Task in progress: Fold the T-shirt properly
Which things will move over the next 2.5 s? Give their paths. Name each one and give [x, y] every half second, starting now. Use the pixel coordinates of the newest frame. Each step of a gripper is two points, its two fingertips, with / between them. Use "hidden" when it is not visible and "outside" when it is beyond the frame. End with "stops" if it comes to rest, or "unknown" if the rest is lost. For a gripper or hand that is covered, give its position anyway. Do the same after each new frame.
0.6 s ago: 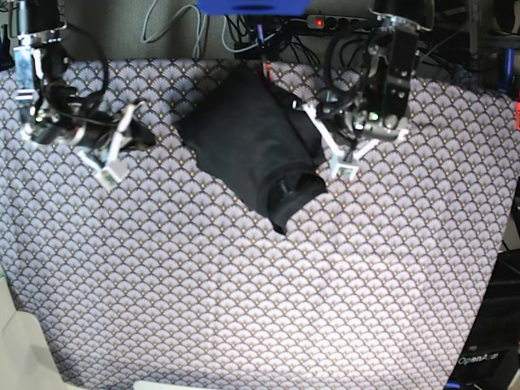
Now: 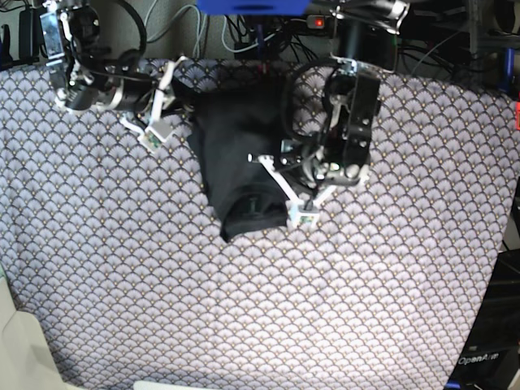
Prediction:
robot's left gripper: [281, 165]/[280, 165] [272, 199]/[271, 199] [348, 129]/[347, 129] [355, 42]/[355, 42] [351, 6]/[351, 6] [354, 31]/[354, 31]
robot's right gripper: [201, 104]/[201, 105] [191, 96]/[190, 97] [108, 78]/[107, 78] [72, 13]/[71, 14] outside outside

